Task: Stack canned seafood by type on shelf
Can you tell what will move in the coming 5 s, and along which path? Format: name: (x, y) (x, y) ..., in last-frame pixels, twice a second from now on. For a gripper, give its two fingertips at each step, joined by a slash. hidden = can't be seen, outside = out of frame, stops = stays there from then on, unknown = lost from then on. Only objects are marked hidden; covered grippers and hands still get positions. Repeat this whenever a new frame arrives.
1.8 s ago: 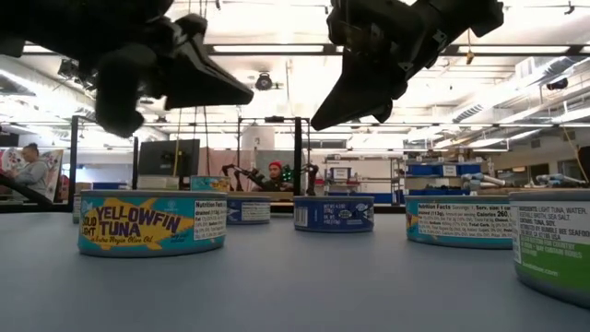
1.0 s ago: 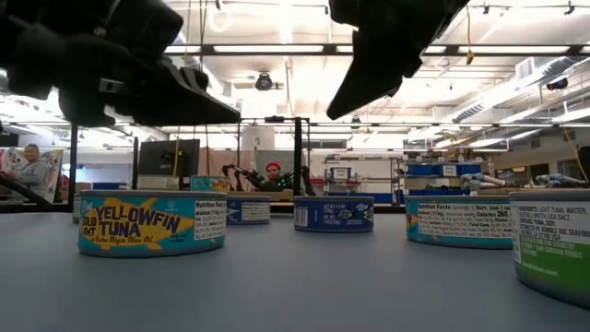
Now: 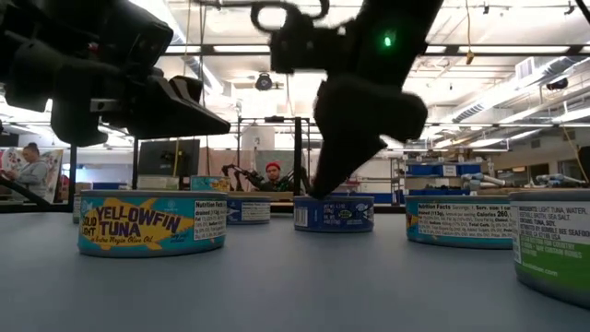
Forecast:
dark blue tuna can: (334, 214) (318, 188) (302, 162) (287, 136) (277, 131) (272, 128) (265, 123) (257, 118) (244, 115) (247, 136) (251, 160)
robot's left gripper: (228, 129)/(228, 129) (229, 131)/(229, 131) (237, 113)/(236, 116) (247, 88)/(240, 109) (253, 80)/(243, 110) (262, 102)/(251, 140) (259, 106)/(253, 129) (250, 103)/(245, 125) (238, 99)/(235, 118) (241, 128)/(239, 143) (249, 146)/(248, 158)
robot's right gripper: (322, 200)/(322, 190) (326, 212)/(326, 209) (302, 154)/(302, 154) (287, 104)/(287, 104) (275, 96)/(275, 96) (272, 91)/(272, 91) (268, 84)/(268, 84) (271, 74)/(272, 76) (286, 42)/(286, 42) (298, 81)/(299, 81) (303, 96)/(303, 96)

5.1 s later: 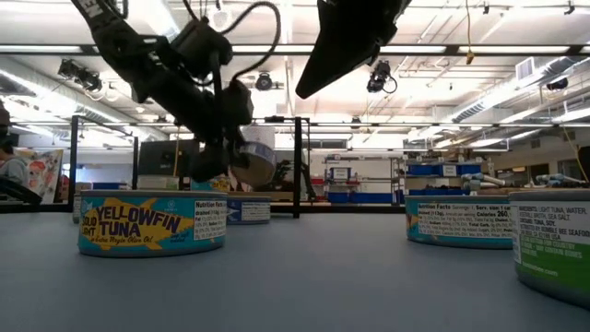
dark blue tuna can: (252, 164) (253, 170) (259, 171) (266, 175) (269, 183) (270, 183) (270, 184) (265, 184) stops
robot's left gripper: (249, 153)/(248, 165) (250, 161)/(249, 172) (253, 162)/(252, 173) (254, 156)/(253, 171) (242, 168)/(240, 182) (261, 163)/(261, 164) (264, 181)/(264, 181) (259, 179)/(259, 179) (262, 176)/(262, 177) (267, 147)/(267, 147) (256, 109)/(256, 109)
robot's right gripper: (302, 95)/(302, 95) (302, 95)/(302, 95) (302, 95)/(302, 95) (304, 94)/(304, 94) (305, 95)/(305, 95) (309, 94)/(309, 94) (309, 94)/(309, 95) (310, 95)/(310, 95) (310, 95)/(310, 95) (315, 99)/(315, 99) (307, 141)/(307, 141)

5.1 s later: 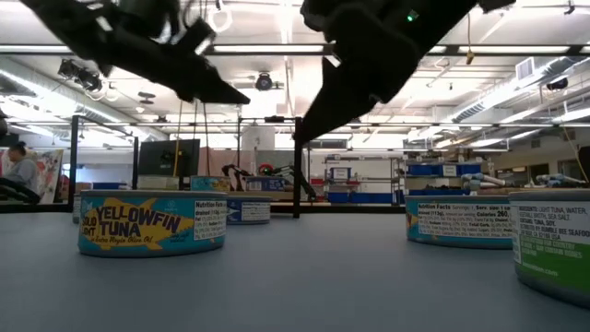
blue and white tuna can: hidden hidden hidden hidden hidden hidden hidden hidden (75, 205) (181, 187) hidden
robot's left gripper: (250, 101)/(250, 101) (226, 91)/(225, 91) (195, 99)/(195, 99) (177, 105)/(177, 105) (3, 89)/(2, 89) outside outside outside (139, 171)/(139, 171) (211, 150)/(211, 150) (208, 180)/(206, 180)
robot's right gripper: (299, 142)/(299, 142) (246, 69)/(248, 72) (250, 81)/(251, 81) (258, 95)/(258, 95) (264, 99)/(265, 100) (262, 102)/(263, 103) (263, 104)/(264, 105) (265, 107)/(266, 107) (269, 113)/(270, 114) stops

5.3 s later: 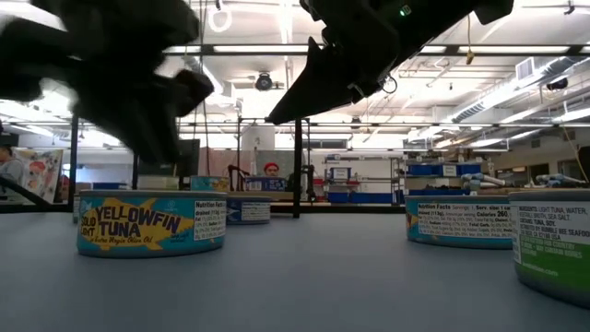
blue and white tuna can: hidden hidden hidden (197, 188) (223, 168) (227, 147) (237, 142) (247, 137) (251, 137) (252, 137) (260, 133)
robot's left gripper: (175, 161)/(155, 162) (151, 185)/(118, 197) (147, 208)/(145, 209) (177, 163)/(177, 163) (213, 137)/(213, 137) (224, 109)/(224, 109) (234, 101)/(234, 101) (243, 97)/(243, 97) (246, 97)/(246, 97) (248, 97)/(248, 97) (255, 93)/(255, 93)
robot's right gripper: (274, 120)/(274, 120) (273, 120)/(274, 120) (273, 120)/(274, 120) (275, 113)/(277, 109) (266, 140)/(265, 114) (267, 144)/(263, 115) (267, 144)/(263, 115) (269, 140)/(267, 109) (268, 144)/(263, 111) (260, 145)/(256, 113) (259, 140)/(257, 109)

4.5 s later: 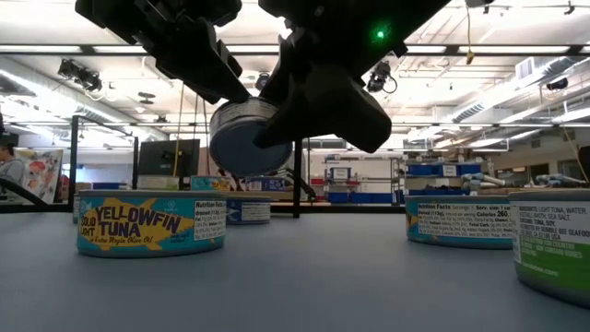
blue and white tuna can: (252, 137) (260, 133) (263, 134) (263, 135) (262, 136) (252, 119) (242, 101) (239, 80) (241, 69) (245, 81) (226, 115)
robot's left gripper: (248, 97)/(248, 97) (255, 93)/(255, 93) (255, 93)/(255, 93) (256, 93)/(256, 93) (255, 72)/(253, 68) (217, 54)/(207, 42) (185, 45)/(178, 36) (167, 43)/(166, 42) (171, 43)/(171, 43) (168, 38)/(167, 38) (166, 22)/(165, 21)
robot's right gripper: (260, 145)/(256, 113) (259, 140)/(257, 109) (252, 133)/(251, 102) (276, 142)/(271, 114) (276, 140)/(272, 122) (268, 134)/(266, 117) (252, 104)/(252, 90) (245, 78)/(246, 65) (243, 68)/(244, 55) (252, 84)/(253, 72) (229, 123)/(228, 110)

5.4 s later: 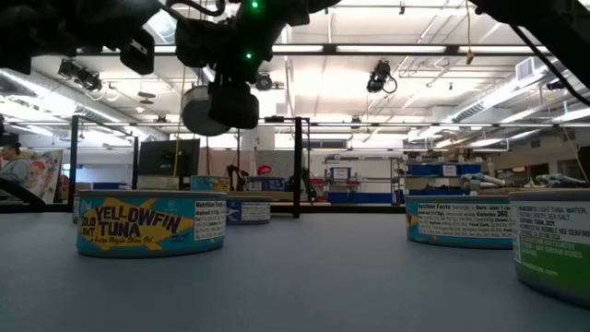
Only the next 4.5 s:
blue and white tuna can: (206, 111) (221, 126) (235, 140) (243, 150) (250, 163) (252, 172) (251, 180) stops
robot's left gripper: (154, 4)/(154, 3) outside outside outside outside outside outside outside outside outside
robot's right gripper: (213, 114)/(214, 101) (233, 128)/(233, 115) (240, 135)/(241, 124) (246, 152)/(250, 142) (255, 168)/(258, 157) (250, 180)/(257, 162) (250, 180)/(262, 166) (220, 142)/(229, 140) (225, 132)/(225, 132) (234, 128)/(234, 128)

